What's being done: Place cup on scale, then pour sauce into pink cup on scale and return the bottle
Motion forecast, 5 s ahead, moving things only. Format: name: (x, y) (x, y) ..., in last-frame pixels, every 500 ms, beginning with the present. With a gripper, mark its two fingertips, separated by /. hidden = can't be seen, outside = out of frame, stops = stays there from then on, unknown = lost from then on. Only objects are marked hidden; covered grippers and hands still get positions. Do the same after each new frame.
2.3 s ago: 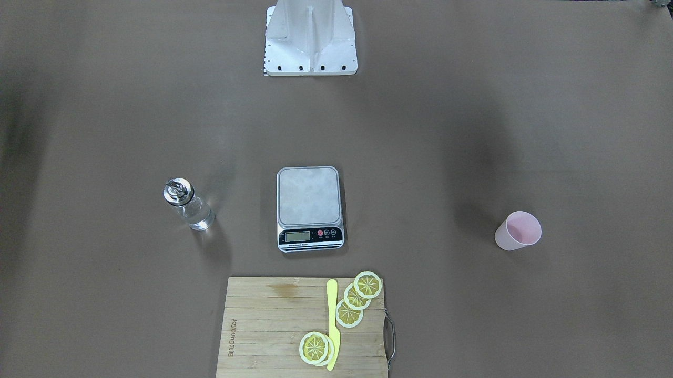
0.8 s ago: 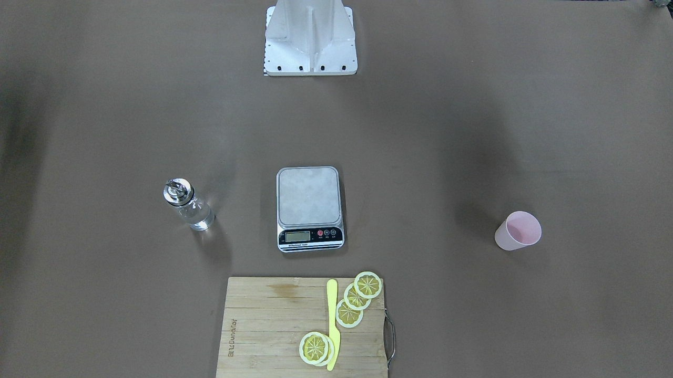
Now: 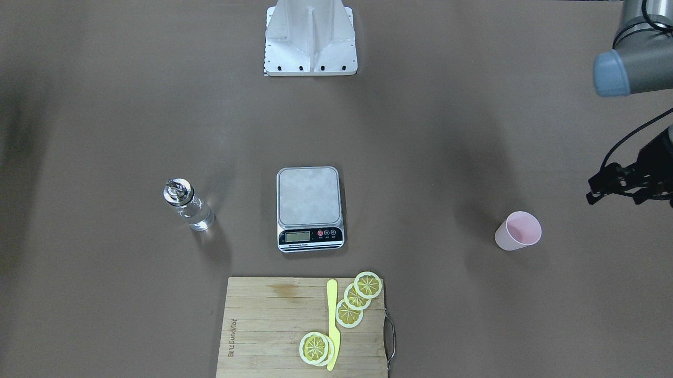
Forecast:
pink plastic cup: (517, 231) (517, 231) (517, 231) (517, 231) (517, 231) (515, 230) (464, 224) (392, 211) (359, 200) (326, 189) (317, 186)
robot's left gripper: (643, 203)/(598, 202) (585, 224)/(546, 225) (570, 232)/(534, 233) (557, 229)/(524, 230) (543, 230)/(532, 230) (538, 230)/(537, 230) (497, 224)/(496, 224) (402, 204)/(401, 205) (352, 191)/(351, 191) (336, 182)/(335, 182) (340, 178)/(325, 182)

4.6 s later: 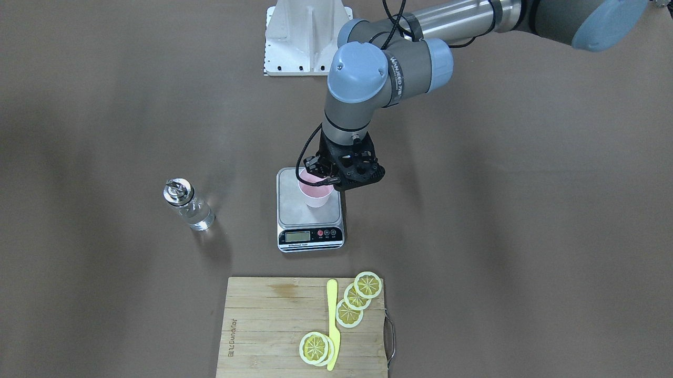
robot's left gripper: (334, 180)/(333, 180) (348, 176)/(321, 182) (421, 184)/(380, 190) (497, 199)/(455, 201) (512, 202)/(469, 204) (514, 204)/(471, 207) stops
robot's right gripper: outside (1, 157)/outside (98, 134)/(43, 147) (158, 132)/(112, 145) (190, 149)/(149, 160) (201, 172)/(162, 182) (211, 184)/(171, 193) (209, 194)/(168, 203) (214, 202)/(174, 210) (207, 212)/(177, 218) (208, 219)/(176, 226)

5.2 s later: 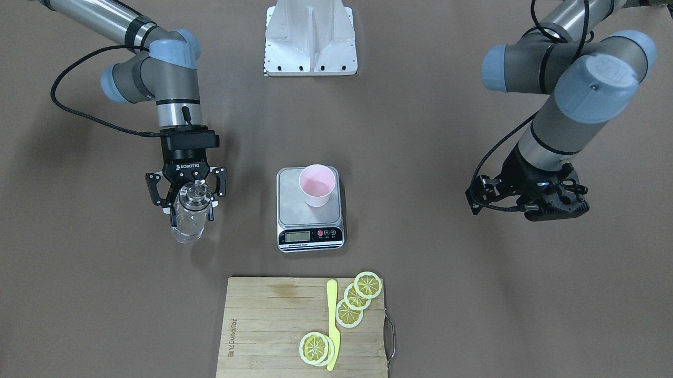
glass bottle with metal spout: (191, 212) (204, 203) (217, 194) (229, 185) (230, 184) (232, 183) (231, 183) (224, 183) (217, 183) (206, 184) (184, 188)
robot's left gripper: (520, 208)/(477, 212) (529, 211)/(485, 215) (534, 213)/(490, 217) (539, 215)/(496, 219) (546, 221)/(503, 224) stops
robot's right gripper: (208, 221)/(175, 226) (224, 210)/(198, 210) (233, 198)/(216, 194) (234, 198)/(222, 191) (234, 201)/(227, 192) (233, 199)/(229, 189) (234, 197)/(231, 187) (242, 198)/(232, 189) (246, 201)/(224, 196) (218, 196)/(187, 194) (199, 201)/(166, 201)

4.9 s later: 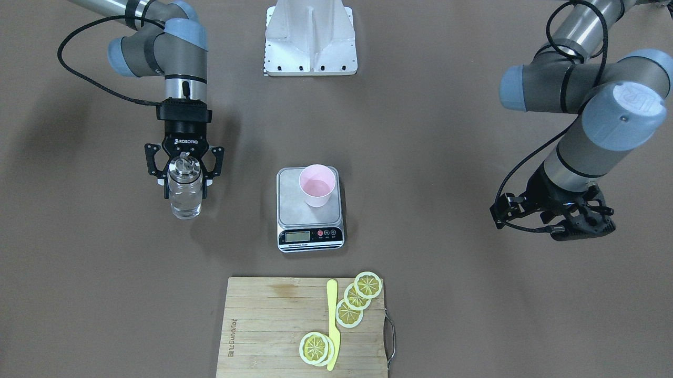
glass bottle with metal spout: (185, 187) (180, 194) (175, 202) (170, 209) stops
robot's right gripper: (201, 199)/(168, 199) (189, 211)/(157, 211) (188, 215)/(157, 216) (187, 219)/(157, 219) (189, 223)/(159, 224) (190, 223)/(159, 226) (185, 224)/(155, 226) (187, 223)/(156, 226) (188, 222)/(158, 225) (195, 214)/(152, 218) (183, 176)/(141, 182)

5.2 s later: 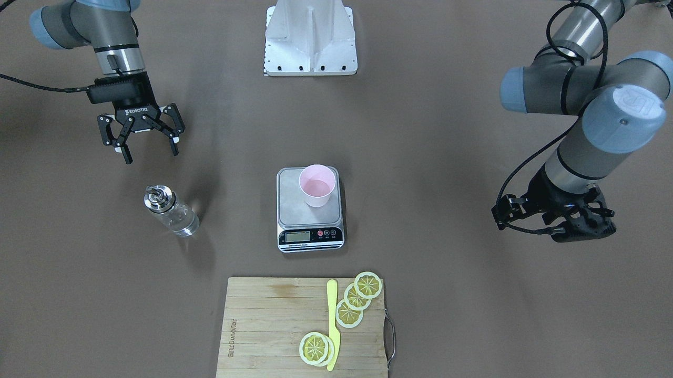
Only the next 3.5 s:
robot's left gripper: (547, 223)/(503, 227) (547, 223)/(504, 226) (613, 235)/(563, 236) outside outside outside stops
robot's right gripper: (176, 157)/(134, 164) (132, 146)/(88, 154) (33, 169)/outside outside outside outside outside outside

